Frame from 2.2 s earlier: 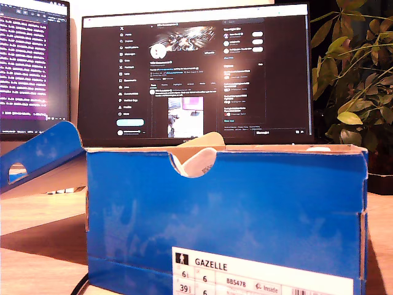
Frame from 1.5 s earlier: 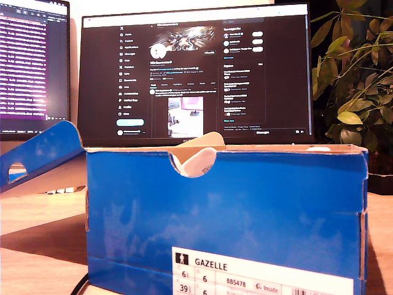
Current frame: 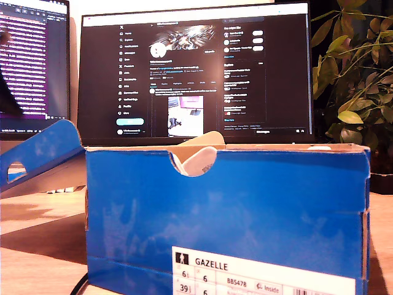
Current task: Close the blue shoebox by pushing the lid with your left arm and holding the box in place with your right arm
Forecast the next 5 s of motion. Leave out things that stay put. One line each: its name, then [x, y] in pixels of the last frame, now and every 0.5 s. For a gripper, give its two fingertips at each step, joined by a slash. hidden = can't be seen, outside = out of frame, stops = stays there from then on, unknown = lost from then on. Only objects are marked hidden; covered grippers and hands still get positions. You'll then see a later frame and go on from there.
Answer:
blue shoebox: [221, 220] [222, 220] [198, 219] [202, 215] [206, 212] [208, 206] [216, 209] [216, 213] [216, 216] [216, 220] [216, 220]
blue shoebox lid: [64, 166] [64, 166] [48, 163] [75, 128] [101, 92] [146, 71] [224, 138] [224, 149] [224, 160] [224, 169] [224, 170]
left gripper: [23, 114]/[18, 115] [40, 183]/[36, 184] [49, 178]/[45, 179] [64, 137]/[60, 138] [80, 95]/[76, 97] [126, 34]/[122, 36] [158, 20]/[154, 22] [145, 25]/[141, 27] [131, 30]/[129, 33] outside outside
right gripper: outside [371, 191]/[373, 194] [304, 194]/[307, 197] [307, 193]/[310, 197] [310, 193]/[313, 197] [325, 175]/[329, 179] [362, 97]/[366, 101] [338, 109]/[342, 112] [313, 122]/[317, 124] outside outside

